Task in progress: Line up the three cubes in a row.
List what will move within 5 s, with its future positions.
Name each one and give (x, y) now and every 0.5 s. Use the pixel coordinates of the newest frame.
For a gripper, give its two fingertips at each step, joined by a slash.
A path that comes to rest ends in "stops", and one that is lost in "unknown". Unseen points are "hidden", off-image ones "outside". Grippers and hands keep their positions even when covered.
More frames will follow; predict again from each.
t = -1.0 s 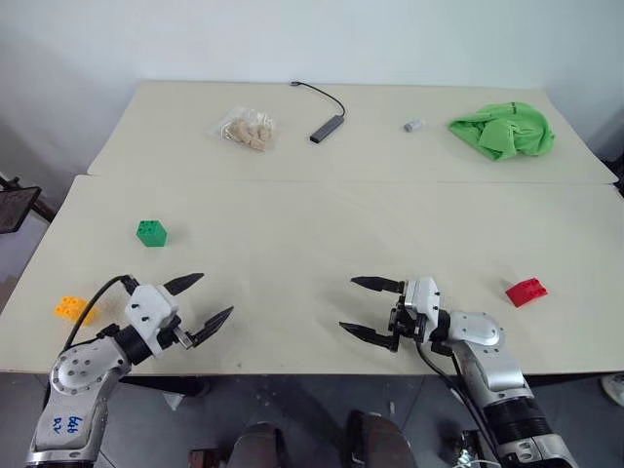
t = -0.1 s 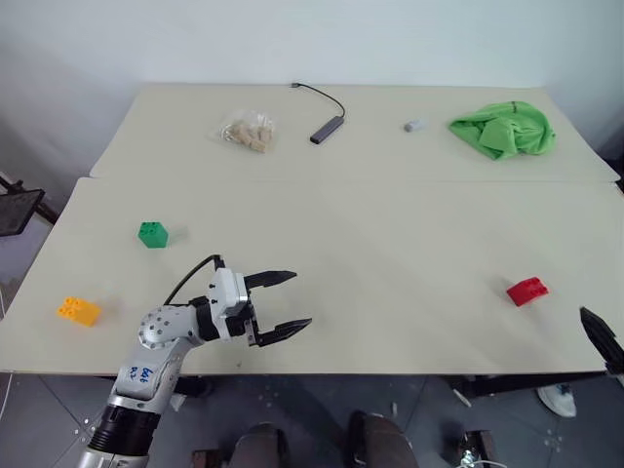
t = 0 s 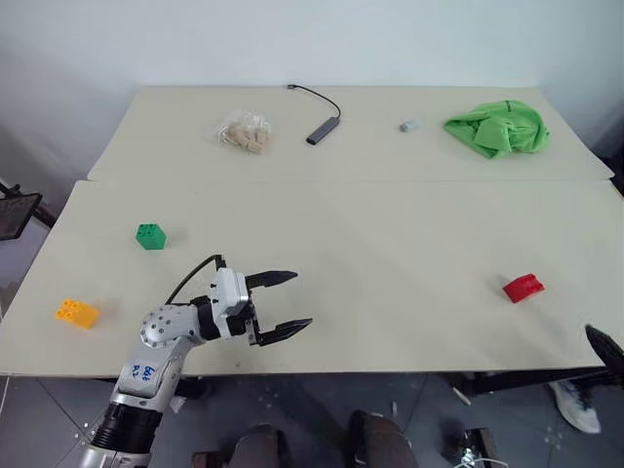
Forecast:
red toy block: (524, 288) (532, 292) (532, 292) (436, 281) (357, 273) (358, 275) (361, 275) stops
green toy block: (151, 236) (160, 233) (160, 233) (151, 236) (140, 239) (143, 238) (146, 236) (159, 232) (210, 232) (286, 271) (296, 273)
yellow toy block: (77, 313) (87, 307) (87, 307) (78, 313) (66, 320) (69, 318) (73, 315) stops
left gripper: (298, 274)/(313, 319) (294, 276)/(310, 320) (290, 280)/(305, 324) (262, 278)/(284, 318) (234, 274)/(262, 310) (112, 296)/(167, 302) (113, 239)/(162, 229) (141, 234)/(173, 230) (197, 230)/(217, 235) (281, 257)/(286, 280) (293, 257)/(296, 288)
right gripper: (622, 302)/(587, 325) (558, 282)/(521, 294) (538, 284)/(508, 291) (435, 272)/(419, 287) (351, 261)/(346, 288) (368, 229)/(364, 275) (378, 230)/(370, 279) (383, 239)/(371, 286) (388, 244)/(375, 290) (401, 249)/(387, 293) (401, 258)/(388, 303)

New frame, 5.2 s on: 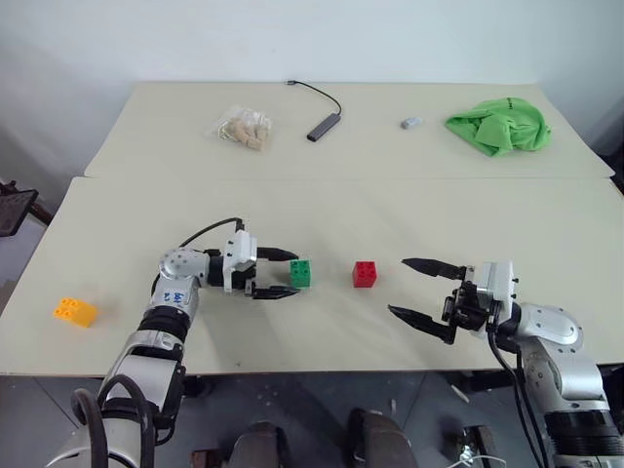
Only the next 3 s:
green toy block: (300, 273) (297, 274) (300, 274) (295, 276) (291, 277) stops
yellow toy block: (75, 312) (70, 316) (73, 314) (68, 318) (119, 305) (212, 275) (225, 271)
left gripper: (298, 256)/(300, 291) (150, 282)/(185, 299) (27, 327)/(87, 316) (36, 327)/(84, 320) (111, 298)/(135, 305) (212, 261)/(222, 286) (228, 256)/(233, 292)
right gripper: (402, 261)/(388, 306) (372, 255)/(365, 306) (348, 253)/(346, 308) (349, 251)/(346, 306) (356, 247)/(352, 300) (371, 247)/(363, 298) (387, 252)/(375, 301)

